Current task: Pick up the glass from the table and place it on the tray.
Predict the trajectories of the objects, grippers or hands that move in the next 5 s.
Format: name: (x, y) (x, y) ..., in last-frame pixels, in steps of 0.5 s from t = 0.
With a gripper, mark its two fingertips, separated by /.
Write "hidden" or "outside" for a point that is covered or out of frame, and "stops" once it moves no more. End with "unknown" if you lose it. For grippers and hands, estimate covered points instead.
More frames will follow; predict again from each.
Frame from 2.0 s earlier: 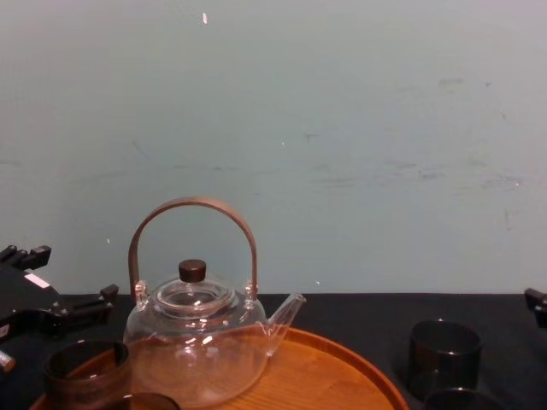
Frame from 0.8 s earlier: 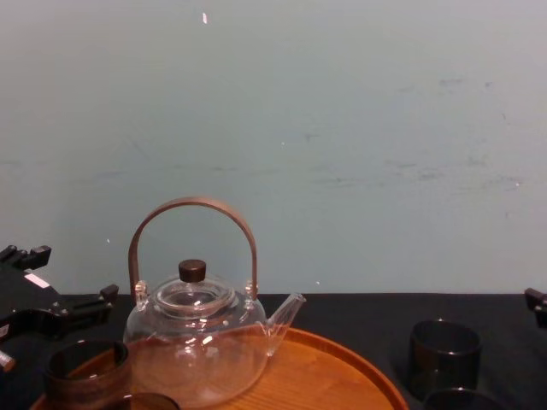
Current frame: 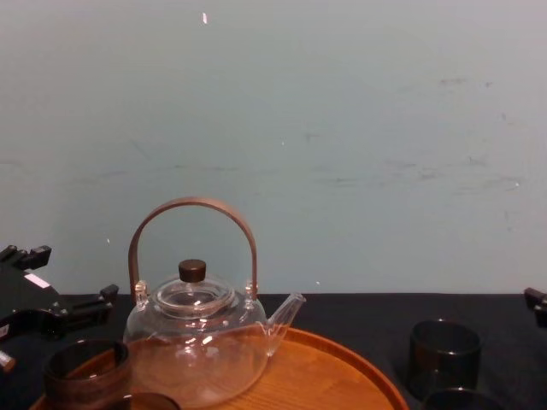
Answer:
right gripper: (527, 296)/(545, 274) (532, 294)/(545, 273) (544, 325)/(545, 299) outside outside outside outside (479, 408)/(506, 408) (453, 408)/(488, 407) (437, 408)/(474, 402) (436, 408)/(470, 404)

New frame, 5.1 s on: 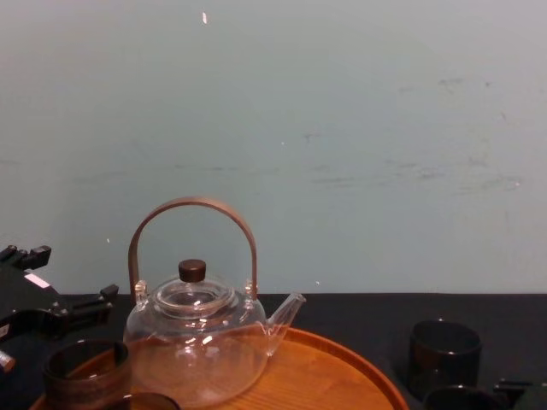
dark tinted glass: (464, 403) (464, 403) (479, 397) (487, 377) (423, 379) (358, 382) (305, 386) (299, 397) (292, 407) stops
right gripper: (436, 408)/(470, 404) (436, 408)/(470, 404) (450, 408)/(484, 392) (462, 387)/(487, 340) (396, 395)/(424, 345) (330, 403)/(361, 350) (276, 408)/(310, 360) (271, 408)/(305, 385) (267, 408)/(299, 408) (269, 408)/(303, 408) (269, 408)/(305, 408)

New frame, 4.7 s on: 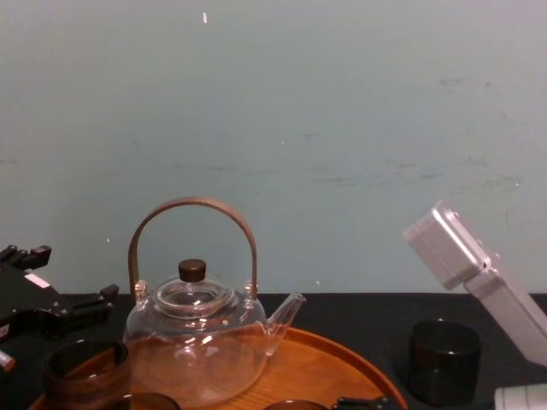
right gripper: (269, 408)/(304, 408) (269, 408)/(305, 408) (300, 408)/(336, 408) (388, 408)/(415, 381) (441, 397)/(475, 359) (482, 381)/(526, 342) (476, 377)/(529, 343) (440, 377)/(486, 345) (418, 368)/(455, 339) (415, 362)/(446, 337) (415, 360)/(446, 337)

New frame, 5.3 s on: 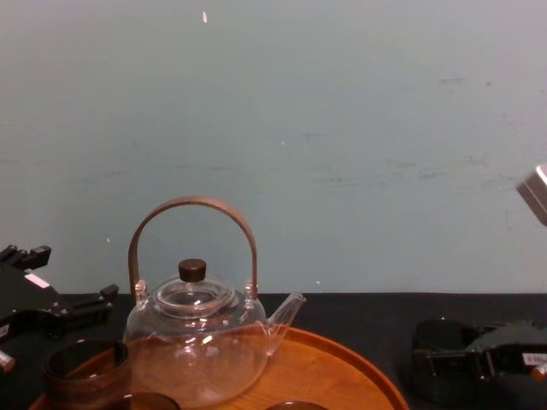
dark tinted glass: (446, 361) (449, 334) (407, 311) (356, 326) (327, 355) (331, 372) (333, 379) stops
right gripper: (415, 360)/(446, 337) (422, 334)/(460, 307) (381, 313)/(422, 280) (332, 330)/(370, 292) (304, 362)/(339, 320) (306, 382)/(342, 340) (308, 390)/(347, 349) (308, 392)/(349, 349) (306, 394)/(350, 347) (338, 397)/(378, 350) (403, 392)/(439, 343)

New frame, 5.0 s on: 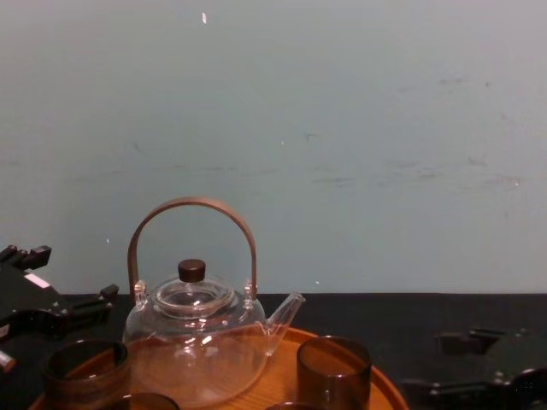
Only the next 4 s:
right gripper: (403, 392)/(439, 343) (462, 326)/(511, 291) (484, 311)/(543, 286) (479, 323)/(540, 301) (476, 327)/(538, 306) stops

